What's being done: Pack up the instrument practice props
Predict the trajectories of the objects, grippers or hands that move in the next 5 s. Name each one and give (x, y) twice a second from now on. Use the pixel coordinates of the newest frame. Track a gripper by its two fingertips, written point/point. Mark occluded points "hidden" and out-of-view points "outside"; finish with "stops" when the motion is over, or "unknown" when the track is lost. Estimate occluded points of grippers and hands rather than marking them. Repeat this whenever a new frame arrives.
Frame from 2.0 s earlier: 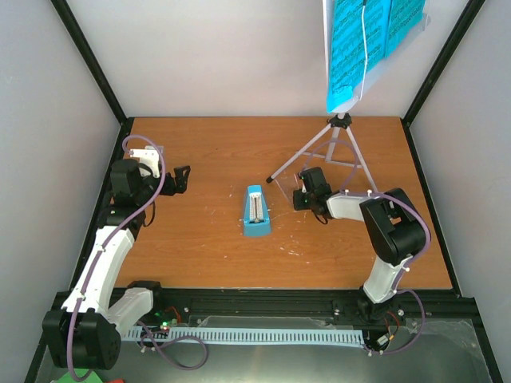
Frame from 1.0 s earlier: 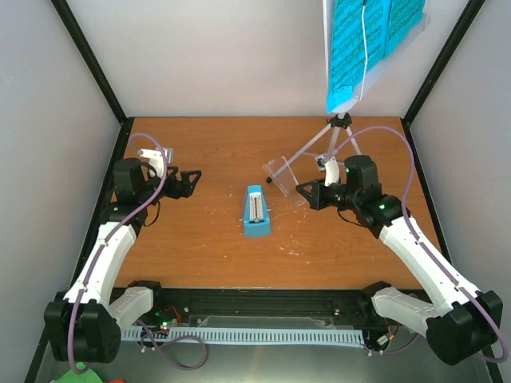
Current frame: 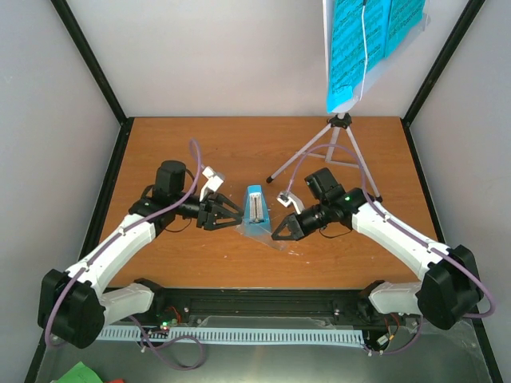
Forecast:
clear plastic metronome cover: (262, 237) (262, 237) (263, 236) (263, 235) (263, 235) (263, 213) (263, 190) (263, 175) (261, 171) (260, 167) (269, 169)
robot's left gripper: (244, 214)/(241, 222) (244, 224)/(243, 228) (244, 225)/(243, 228) (244, 226)/(243, 228) (244, 227)/(244, 228) (245, 228)/(245, 229) (246, 192)/(246, 193) (241, 170)/(241, 170) (240, 167)/(240, 167) stops
robot's right gripper: (273, 237)/(273, 237) (271, 238)/(272, 238) (273, 236)/(273, 236) (274, 236)/(274, 236) (274, 236)/(274, 236) (274, 227)/(282, 225) (296, 178)/(311, 177) (288, 161)/(297, 163) (271, 154)/(279, 159) (267, 152)/(272, 157) (265, 153)/(269, 158)

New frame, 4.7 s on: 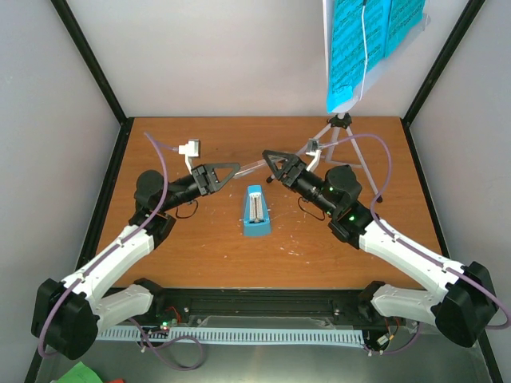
clear plastic metronome cover: (259, 165) (277, 173) (296, 184) (301, 196) (306, 209) (307, 216) (297, 214) (282, 208) (275, 206) stops
robot's left gripper: (240, 166)/(240, 166) (240, 165)/(240, 165) (229, 212)/(239, 206) (236, 227)/(247, 220) (241, 226)/(251, 222) (262, 227)/(272, 226) (226, 174)/(242, 177) (173, 157)/(195, 156) (158, 159)/(185, 160) stops
robot's right gripper: (264, 152)/(271, 159) (264, 153)/(269, 158) (298, 174)/(309, 176) (307, 202)/(321, 203) (307, 206)/(321, 206) (307, 208)/(322, 207) (291, 209)/(305, 202) (270, 209)/(284, 201) (268, 205)/(283, 198) stops

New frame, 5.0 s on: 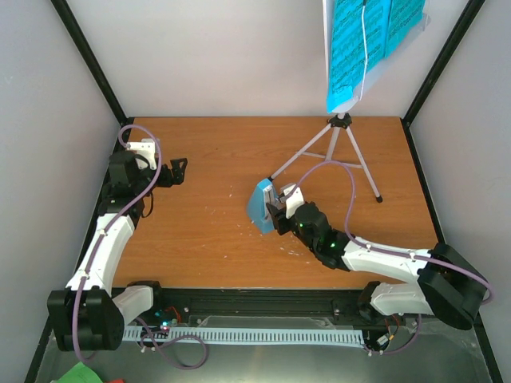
robot's left gripper: (159, 160)/(186, 160) (159, 160)/(186, 160) (159, 160)/(186, 160) (159, 160)/(186, 160) (160, 160)/(186, 161) (160, 160)/(187, 161) (160, 161)/(187, 161) (161, 161)/(187, 162) (162, 161)/(188, 162) (227, 173)/(246, 184) (253, 188)/(274, 203)
robot's right gripper: (268, 203)/(282, 196) (267, 203)/(281, 196) (265, 202)/(279, 195) (263, 202)/(277, 194) (263, 202)/(277, 195) (262, 203)/(276, 195) (259, 202)/(274, 194) (257, 203)/(271, 194) (262, 221)/(287, 204) (306, 201)/(334, 197) (314, 207)/(340, 206)

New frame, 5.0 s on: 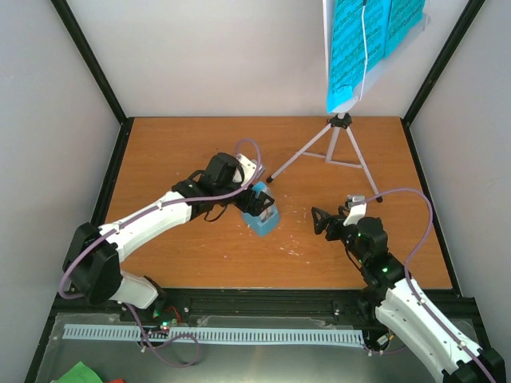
clear plastic metronome cover: (266, 205) (265, 204) (265, 203) (276, 207) (285, 210) (285, 210) (285, 210) (285, 209) (281, 202) (275, 193) (273, 190)
blue metronome: (260, 210) (259, 209) (259, 209) (267, 214) (274, 218) (273, 218) (274, 219) (274, 219) (273, 217) (273, 211) (272, 209)
robot's left gripper: (253, 188)/(273, 203) (255, 186)/(266, 194) (253, 186)/(264, 193) (251, 201)/(272, 209) (264, 212)/(281, 224) (251, 189)/(266, 211) (271, 197)/(280, 219) (275, 201)/(280, 216) (264, 197)/(274, 208) (258, 192)/(270, 196) (258, 192)/(270, 195)
robot's right gripper: (314, 208)/(339, 207) (313, 209)/(338, 209) (314, 209)/(339, 209) (314, 209)/(339, 209) (315, 211)/(341, 211) (311, 214)/(335, 212) (313, 215)/(337, 213) (314, 215)/(339, 213) (309, 218)/(334, 215) (282, 230)/(304, 222) (269, 234)/(291, 224)

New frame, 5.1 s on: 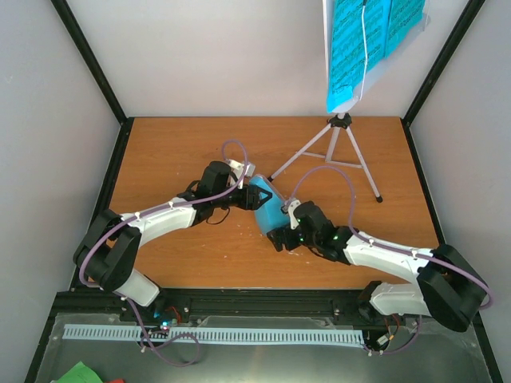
clear plastic metronome cover: (273, 190) (272, 188) (272, 188) (275, 202) (272, 218) (258, 226) (255, 228) (255, 228) (241, 247) (233, 256) (232, 259)
blue metronome: (272, 209) (271, 207) (270, 207) (269, 218) (262, 230) (249, 234) (246, 235) (246, 235) (236, 252) (231, 260) (230, 262)
robot's left gripper: (258, 192)/(270, 195) (258, 191)/(271, 194) (257, 190)/(270, 193) (258, 199)/(269, 210) (258, 210)/(270, 232) (230, 175)/(249, 194) (199, 159)/(221, 171) (191, 162)/(217, 174) (191, 166)/(216, 179) (188, 166)/(215, 178) (182, 165)/(210, 176)
robot's right gripper: (268, 234)/(290, 224) (271, 231)/(288, 223) (278, 227)/(284, 224) (288, 208)/(315, 202) (289, 219)/(313, 216) (270, 241)/(289, 233) (272, 223)/(292, 215) (251, 202)/(267, 199) (245, 239)/(259, 233) (242, 243)/(261, 233) (316, 164)/(340, 163)

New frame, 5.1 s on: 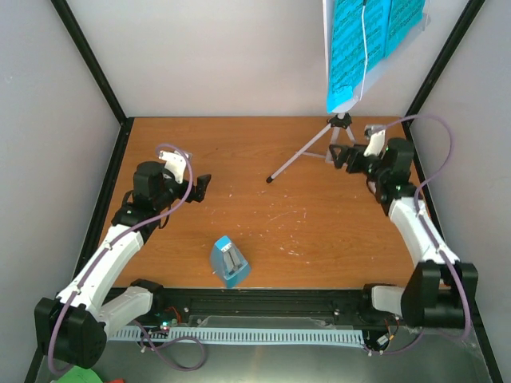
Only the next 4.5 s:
white tripod music stand: (348, 97) (348, 97) (349, 98) (346, 107) (329, 109) (316, 107) (317, 108) (317, 108) (318, 108) (326, 107)
blue sheet music: (367, 40) (367, 40) (369, 40) (367, 44) (340, 47) (320, 46) (320, 46) (320, 46) (321, 46) (336, 46)
robot's right gripper: (330, 146)/(353, 146) (337, 99)/(352, 94) (338, 98)/(341, 95) (340, 110)/(345, 108) (314, 120)/(320, 119) (299, 117)/(326, 119) (313, 143)/(341, 135) (304, 134)/(322, 117) (304, 125)/(310, 118) (312, 122)/(316, 119)

